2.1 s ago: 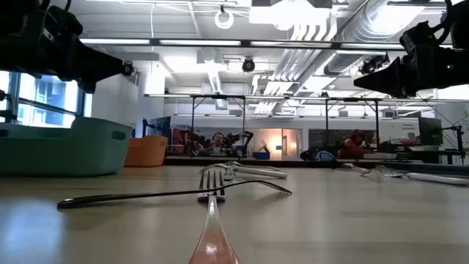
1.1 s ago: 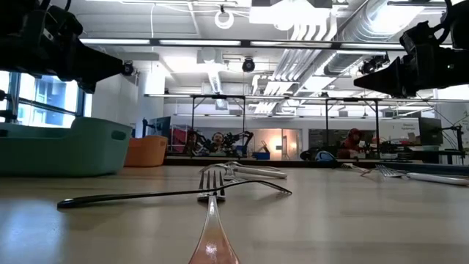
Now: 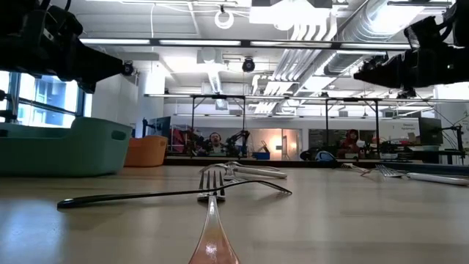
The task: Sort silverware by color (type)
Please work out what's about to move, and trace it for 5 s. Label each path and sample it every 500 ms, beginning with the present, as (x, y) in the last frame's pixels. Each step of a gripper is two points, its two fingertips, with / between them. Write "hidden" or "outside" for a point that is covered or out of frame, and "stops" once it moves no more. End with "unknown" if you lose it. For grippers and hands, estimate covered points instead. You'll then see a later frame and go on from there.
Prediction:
white-handled fork: (245, 171) (245, 171) (245, 171) (245, 171) (245, 171) (245, 171) (245, 171) (245, 171) (246, 170) (247, 170) (212, 116)
robot's right gripper: (352, 75)/(352, 75) (354, 47)/(354, 47) (342, 52)/(342, 52) (308, 38)/(308, 38) (259, 18)/(259, 18) (201, 48)/(201, 48) (219, 113)/(222, 114) (232, 153)/(238, 153) (239, 177)/(244, 175) (242, 174)/(242, 174) (208, 121)/(210, 121)

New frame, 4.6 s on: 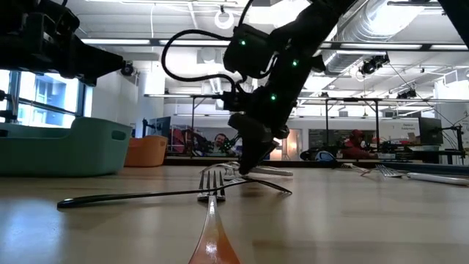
white-handled fork: (248, 169) (203, 103) (158, 37) (132, 3) (124, 10) (118, 22) (114, 27) (114, 30) (104, 40) (80, 63) (55, 85)
robot's left gripper: (126, 64)/(124, 61) (126, 53)/(123, 49) (125, 52)/(123, 48) (112, 29)/(103, 22) (108, 10)/outside (111, 3)/outside outside outside (116, 4)/(115, 3) (109, 35)/(109, 34) (78, 83)/(78, 83)
robot's right gripper: (239, 170)/(241, 170) (195, 103)/(197, 104) (126, 17)/(128, 19) outside outside (108, 3)/(110, 5) (102, 13)/(104, 14) (100, 10)/(105, 14) (116, 26)/(124, 29) (129, 45)/(129, 45) (152, 63)/(152, 63)

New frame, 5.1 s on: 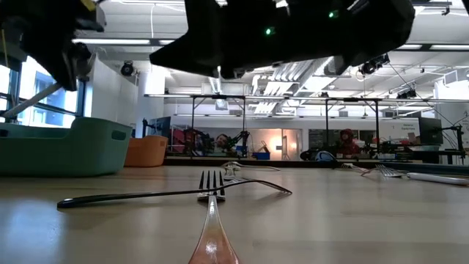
white-handled fork: (50, 89) (51, 114) (50, 131) hidden hidden hidden hidden hidden hidden hidden hidden
robot's left gripper: (73, 93)/(72, 93) (68, 121)/(67, 121) (68, 142)/(67, 142) (66, 156)/(66, 156) (60, 164)/(59, 165) (62, 162)/(57, 164) (83, 125)/(83, 125) (85, 78)/(85, 78) (114, 42)/(114, 42) (112, 68)/(109, 65) (159, 137)/(137, 132)
robot's right gripper: (151, 56)/(151, 56) (155, 14)/(155, 14) (155, 10)/(155, 10) (154, 10)/(154, 10) (154, 10)/(154, 10) (154, 10)/(154, 10) (154, 13)/(154, 13) (149, 15)/(149, 15) (199, 58)/(199, 58) (222, 47)/(222, 47) (229, 60)/(229, 60)

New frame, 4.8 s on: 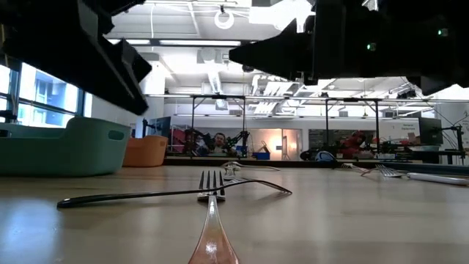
black fork: (176, 193) (176, 193) (176, 193) (176, 193) (193, 191) (163, 96) (149, 59) (132, 98) (128, 118) (122, 139) hidden
robot's left gripper: (144, 112)/(130, 106) (182, 159)/(165, 158) (187, 178)/(178, 181) (174, 212)/(166, 220) (156, 210)/(156, 210) (151, 95)/(151, 95) (150, 61)/(150, 61) (133, 98)/(133, 98) (130, 119)/(130, 119) (123, 137)/(123, 137) (116, 143)/(116, 144)
robot's right gripper: (229, 55)/(229, 55) (229, 62)/(229, 62) (229, 64)/(229, 64) (229, 64)/(229, 64) (229, 64)/(229, 64) (229, 64)/(229, 64) (229, 68)/(229, 68) (218, 68)/(218, 68) (214, 72)/(214, 72) stops

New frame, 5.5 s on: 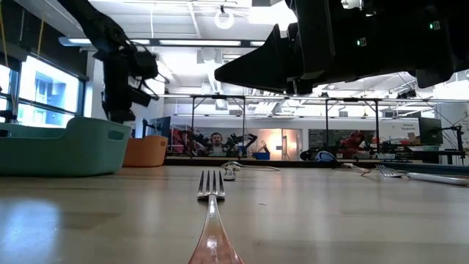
robot's left gripper: (120, 132)/(120, 132) (148, 75)/(148, 75) (142, 48)/(142, 48) (132, 53)/(132, 53) (127, 58)/(127, 58) stops
robot's right gripper: (215, 75)/(215, 75) (224, 72)/(224, 72) (291, 38)/(291, 38) (349, 124)/(353, 124) (392, 155)/(398, 151) (398, 165)/(403, 161) (384, 166)/(390, 162) (384, 173)/(390, 170) (388, 178)/(389, 177) (369, 150)/(369, 150) (387, 153)/(389, 152)

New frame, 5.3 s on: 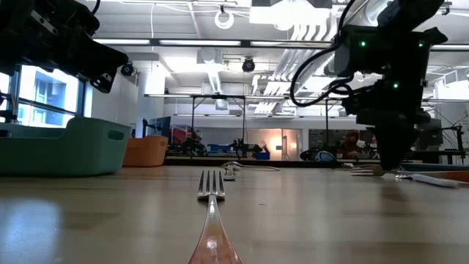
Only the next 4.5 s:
orange-handled fork: (414, 174) (412, 174) (385, 156) (340, 127) (262, 93) (162, 55) (99, 35) (45, 19) (14, 5) (41, 2)
white-handled fork: (424, 178) (424, 178) (421, 178) (416, 178) stops
robot's left gripper: (127, 58)/(127, 58) (127, 58)/(127, 58) (127, 59)/(127, 59) (128, 59)/(128, 59) (136, 59)/(136, 59) (130, 52)/(130, 52) (129, 58)/(128, 57) (129, 60)/(128, 60) (91, 36)/(90, 36) (101, 13)/outside
robot's right gripper: (385, 170)/(391, 168) (369, 171)/(373, 170) (374, 178)/(374, 178) (332, 121)/(332, 121) (273, 61)/(273, 61) outside outside outside outside outside

